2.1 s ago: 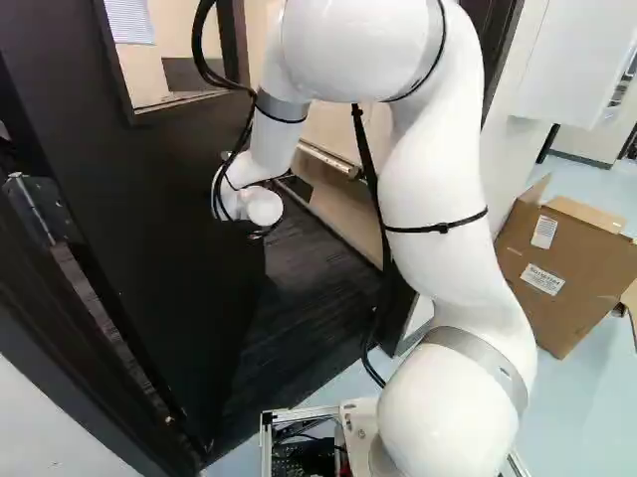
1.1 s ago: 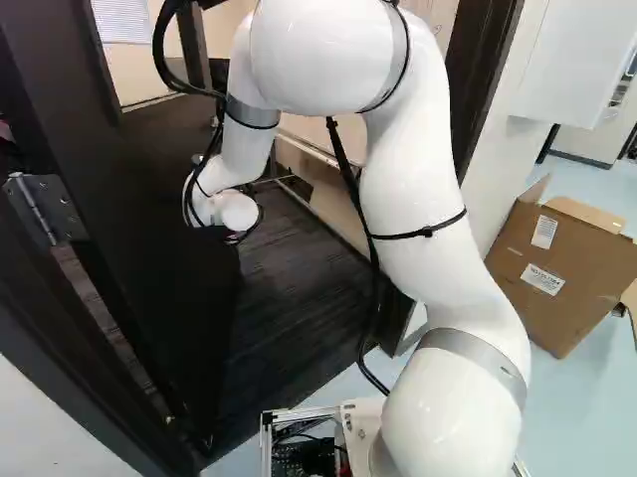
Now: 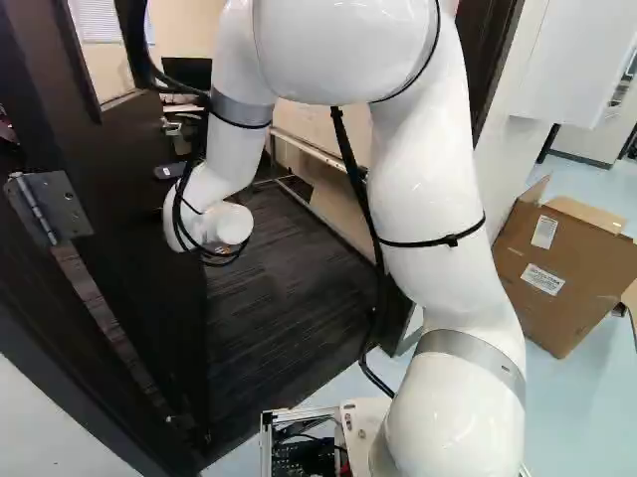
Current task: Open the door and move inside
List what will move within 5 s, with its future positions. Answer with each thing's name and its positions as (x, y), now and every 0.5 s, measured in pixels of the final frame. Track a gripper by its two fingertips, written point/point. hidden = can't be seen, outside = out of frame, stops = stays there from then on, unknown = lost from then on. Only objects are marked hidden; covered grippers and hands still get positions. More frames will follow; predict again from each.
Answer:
dark door with window and lever handle: (116, 192) (111, 194) (105, 196) (98, 200) (90, 204) (84, 207) stops
robot's right gripper: (160, 210)/(206, 199) (150, 216)/(197, 201) (143, 222)/(191, 205) (131, 231)/(179, 209) (130, 232)/(179, 210) (130, 232)/(179, 210) (142, 229)/(189, 207) (160, 223)/(205, 204) (174, 219)/(218, 201) (206, 211)/(248, 197) (251, 205)/(291, 195)

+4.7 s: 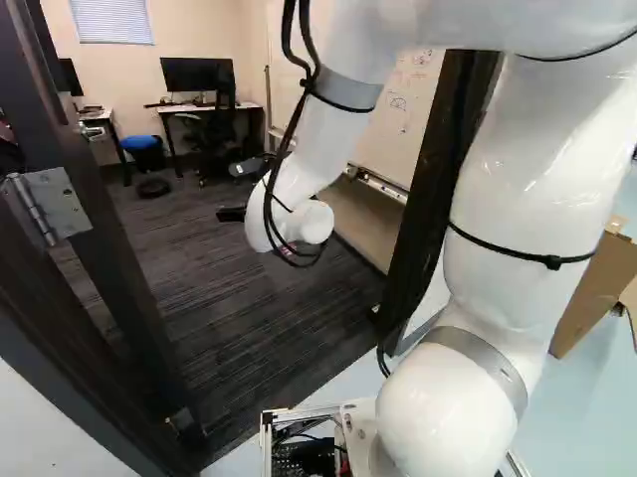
dark door with window and lever handle: (85, 208) (85, 208) (85, 208) (85, 208) (85, 208) (85, 208) (80, 214) (74, 225) (75, 233) (89, 229) (115, 214)
robot's right gripper: (223, 208)/(264, 195) (270, 205)/(310, 197) (305, 209)/(346, 204) (324, 214)/(366, 211) (330, 216)/(373, 214) stops

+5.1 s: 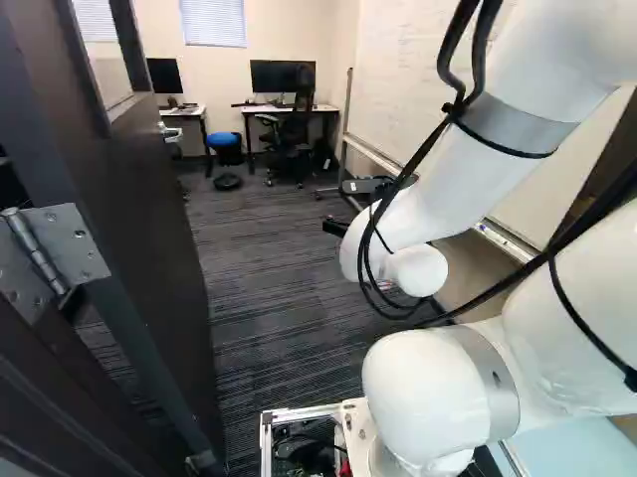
dark door with window and lever handle: (121, 211) (145, 204) (134, 212) (119, 227) (104, 240) (97, 248) (92, 253) (84, 264) (71, 285) (50, 333) (31, 375)

